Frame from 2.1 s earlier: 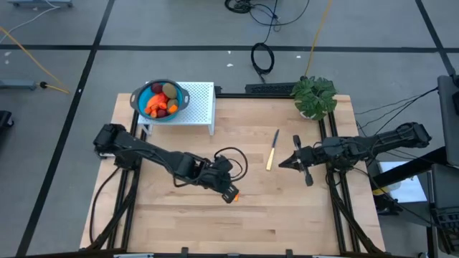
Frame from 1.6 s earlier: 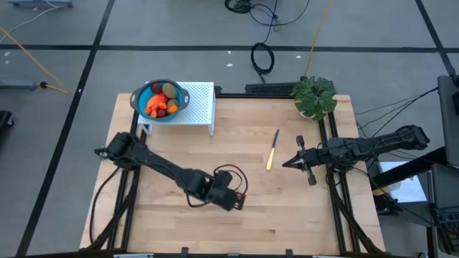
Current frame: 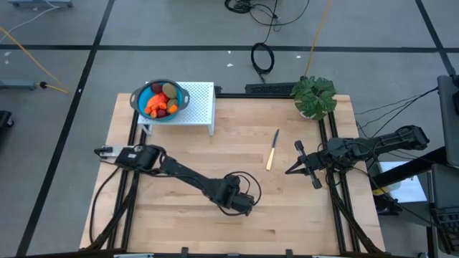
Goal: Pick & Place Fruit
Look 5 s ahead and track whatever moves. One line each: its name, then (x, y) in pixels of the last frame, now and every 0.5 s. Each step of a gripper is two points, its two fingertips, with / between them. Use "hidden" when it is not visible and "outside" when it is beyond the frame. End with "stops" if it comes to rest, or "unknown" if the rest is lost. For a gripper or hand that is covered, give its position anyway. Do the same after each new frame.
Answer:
small orange-red fruit: hidden hidden hidden (239, 178) (221, 142) (197, 91) (173, 86) hidden hidden (163, 105) (163, 105)
robot's left gripper: (231, 196)/(240, 199) (233, 195)/(238, 197) (235, 196)/(239, 197) (243, 181)/(246, 185) (217, 142)/(222, 144) (196, 85)/(202, 87) (173, 86)/(177, 87) (162, 100)/(166, 101) (153, 105)/(157, 105) (155, 100)/(159, 100) (153, 100)/(161, 100)

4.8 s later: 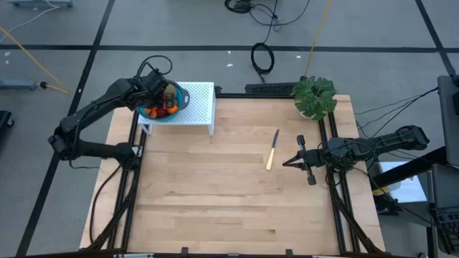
robot's left gripper: (155, 101)/(160, 101) (151, 97)/(163, 97) (172, 93)/(180, 93) (191, 105)/(193, 105) (203, 129)/(203, 129) (213, 144)/(213, 144) (194, 140)/(194, 140) (183, 144)/(183, 145) (178, 147)/(178, 148) (170, 147)/(170, 148) (169, 148)/(169, 148)
robot's right gripper: (283, 165)/(283, 165) (283, 165)/(283, 165) (283, 165)/(283, 165) (283, 165)/(283, 165) (283, 166)/(283, 165) (280, 168)/(280, 167) (274, 154)/(274, 153) (271, 145)/(271, 145) (265, 150)/(265, 150) (270, 156)/(270, 156) (269, 154)/(275, 152)

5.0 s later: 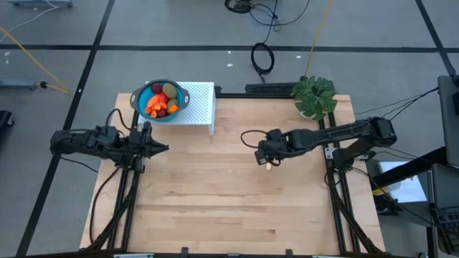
knife with cream handle: (273, 150) (273, 150) (273, 150) (272, 150) (272, 150) (272, 150) (272, 150) (266, 152) (260, 154) stops
robot's left gripper: (169, 148)/(169, 148) (170, 149)/(169, 149) (169, 149)/(169, 149) (169, 148)/(169, 148) (169, 148)/(169, 149) (169, 148)/(169, 149) (169, 148)/(169, 149) (170, 147)/(169, 148) (172, 146)/(172, 147) (179, 148)/(179, 149) (181, 147)/(180, 148)
robot's right gripper: (269, 154)/(275, 152) (267, 159)/(275, 158) (268, 157)/(274, 157) (269, 157)/(274, 157) (275, 159)/(278, 159) (273, 158)/(277, 158) (276, 161)/(280, 161) (272, 161)/(274, 161) (267, 153)/(267, 153) (265, 155)/(265, 155) (253, 152)/(253, 152)

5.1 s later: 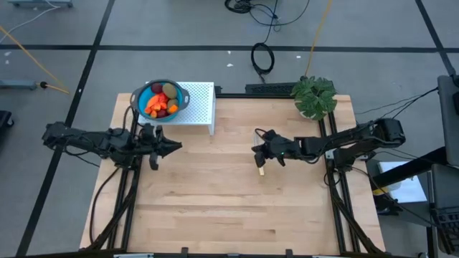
robot's left gripper: (183, 145)/(182, 146) (203, 149)/(203, 149) (240, 148)/(240, 148) (266, 146)/(266, 146) (266, 150)/(266, 150) (267, 155)/(267, 155) (261, 154)/(270, 155) (260, 156)/(268, 157) (255, 156)/(264, 157) (252, 162)/(259, 163) (254, 163)/(256, 163)
robot's right gripper: (252, 149)/(252, 149) (262, 137)/(262, 137) (282, 148)/(282, 148) (293, 147)/(293, 147) stops

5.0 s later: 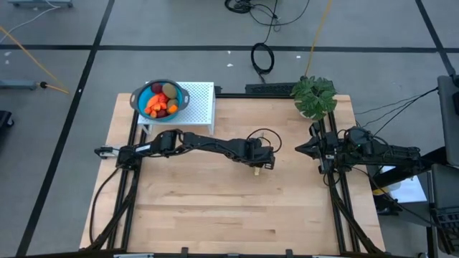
knife with cream handle: (260, 153) (254, 154) (250, 155) (247, 153) (248, 150) (242, 133) (228, 108) (219, 96) (211, 104) (204, 104) (201, 99)
robot's left gripper: (254, 163)/(256, 163) (245, 164)/(247, 165) (242, 164)/(248, 166) (239, 164)/(241, 165) (243, 162)/(245, 163) (243, 146)/(245, 146) (223, 122)/(226, 122) (214, 101)/(216, 102) (212, 115)/(215, 115) (197, 114)/(199, 114) (196, 107)/(199, 107)

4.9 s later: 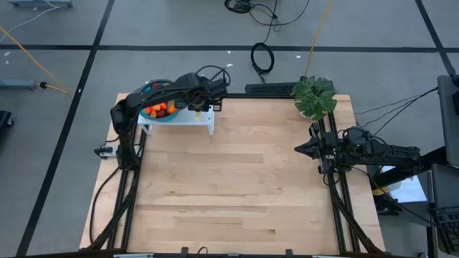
robot's left gripper: (197, 107)/(199, 107) (198, 108)/(201, 109) (198, 110)/(201, 110) (197, 110)/(202, 110) (202, 107)/(210, 108) (211, 100)/(215, 102) (232, 127)/(232, 127) (240, 144)/(240, 144) (212, 142)/(212, 142) (193, 149)/(193, 149) (188, 150)/(188, 150)

